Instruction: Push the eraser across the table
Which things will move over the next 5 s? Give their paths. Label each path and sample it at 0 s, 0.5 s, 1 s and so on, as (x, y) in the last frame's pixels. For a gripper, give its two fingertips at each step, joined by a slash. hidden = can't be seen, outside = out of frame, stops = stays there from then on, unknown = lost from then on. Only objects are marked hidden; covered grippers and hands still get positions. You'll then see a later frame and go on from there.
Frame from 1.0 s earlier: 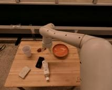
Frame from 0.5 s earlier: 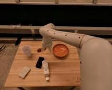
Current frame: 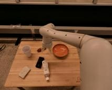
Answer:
black eraser: (40, 63) (40, 63) (40, 63) (40, 63) (40, 63) (40, 63) (40, 63) (40, 63) (39, 64) (37, 67) (35, 70)
robot's right gripper: (51, 54)/(41, 53) (51, 54)/(41, 53) (51, 54)/(41, 53) (51, 53)/(41, 53) (49, 48)/(40, 49) (49, 50)/(40, 52) (51, 51)/(43, 53) (51, 53)/(43, 56) (49, 55)/(41, 59) (47, 58)/(39, 63) (45, 61)/(37, 66)

